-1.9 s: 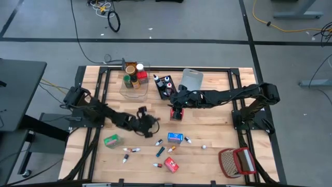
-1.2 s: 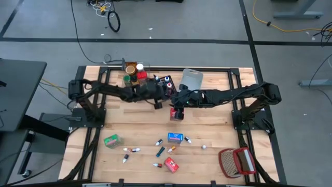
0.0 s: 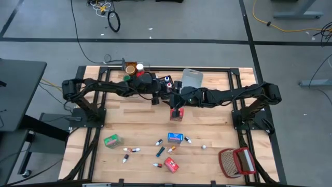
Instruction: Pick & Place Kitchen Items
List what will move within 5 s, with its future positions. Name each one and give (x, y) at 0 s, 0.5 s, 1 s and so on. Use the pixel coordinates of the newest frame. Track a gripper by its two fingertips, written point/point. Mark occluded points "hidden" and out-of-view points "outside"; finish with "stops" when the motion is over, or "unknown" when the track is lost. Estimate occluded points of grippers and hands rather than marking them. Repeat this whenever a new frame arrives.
robot's left gripper: (165, 87)/(166, 92) (147, 80)/(149, 86) (132, 84)/(133, 89) (133, 85)/(135, 90) stops
robot's right gripper: (162, 100)/(163, 95) (161, 107)/(162, 99) (163, 122)/(164, 113) (185, 147)/(186, 140) (202, 155)/(203, 147) (202, 151)/(203, 143) (204, 150)/(204, 145) (203, 148)/(203, 146) (197, 128)/(197, 125) (169, 91)/(170, 87) (167, 92)/(167, 89)

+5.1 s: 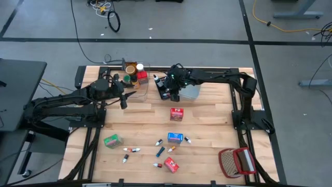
robot's left gripper: (135, 86)/(136, 91) (135, 86)/(136, 91) (135, 86)/(136, 91) (137, 93)/(137, 98) (138, 98)/(137, 104) (140, 123)/(138, 128) (142, 137)/(140, 143) (138, 144)/(138, 150) (138, 146)/(138, 151) (136, 147)/(135, 153) (137, 142)/(136, 147)
robot's right gripper: (167, 92)/(167, 90) (169, 93)/(169, 90) (168, 96)/(168, 90) (160, 104)/(160, 98) (154, 124)/(153, 117) (154, 126)/(152, 119) (154, 126)/(152, 119) (157, 127)/(155, 120) stops

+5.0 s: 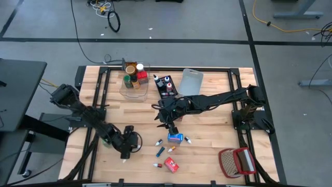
small dark food coloring bottle: hidden hidden hidden (159, 97) (164, 92) hidden hidden (163, 91) stops
green box: (109, 141) (104, 142) (100, 142) stops
robot's left gripper: (137, 142)/(136, 147) (139, 138)/(139, 141) (148, 115)/(149, 118) (160, 97)/(161, 100) (163, 87)/(164, 90) (166, 93)/(167, 96) (165, 91)/(167, 95) (153, 103)/(154, 107) (143, 129)/(143, 133) (136, 150)/(135, 152) (130, 150)/(130, 155)
robot's right gripper: (157, 127)/(155, 120) (157, 127)/(155, 120) (160, 128)/(159, 121) (176, 126)/(175, 120) (172, 119)/(170, 112) (169, 118)/(167, 111) (169, 117)/(167, 110) stops

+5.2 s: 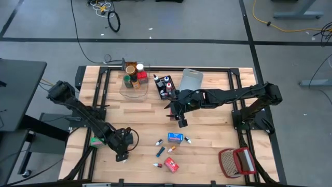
small orange food coloring bottle: hidden (129, 150) hidden hidden hidden (137, 102) (137, 102) hidden hidden hidden hidden
robot's left gripper: (128, 146)/(128, 153) (129, 145)/(129, 153) (132, 142)/(132, 144) (146, 114)/(147, 117) (155, 105)/(155, 108) (147, 108)/(148, 113) (134, 108)/(136, 113) (139, 102)/(141, 107) (138, 100)/(140, 105) (139, 106)/(140, 111) (142, 108)/(143, 112)

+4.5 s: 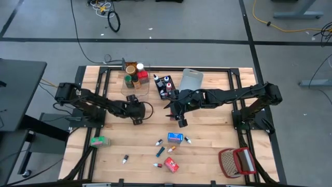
robot's left gripper: (139, 106)/(140, 111) (142, 108)/(143, 112) (140, 101)/(141, 107) (141, 104)/(142, 110) (145, 96)/(147, 102) (136, 108)/(141, 112) (131, 106)/(139, 107) (136, 103)/(143, 104) (135, 103)/(142, 104) stops

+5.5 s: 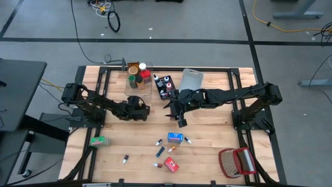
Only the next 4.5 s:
small orange food coloring bottle: hidden (154, 102) (161, 95) (164, 91) stops
robot's left gripper: (138, 102)/(145, 103) (155, 99)/(161, 102) (163, 90)/(168, 96) (163, 87)/(166, 94) (162, 83)/(164, 91) (151, 82)/(154, 90) (137, 97)/(138, 106) stops
robot's right gripper: (165, 116)/(164, 109) (165, 116)/(164, 109) (165, 116)/(164, 109) (165, 116)/(163, 109) (165, 116)/(163, 109) (163, 115)/(162, 108) (162, 114)/(160, 107) (154, 102)/(154, 94) (166, 110)/(167, 103) (180, 131)/(183, 124)

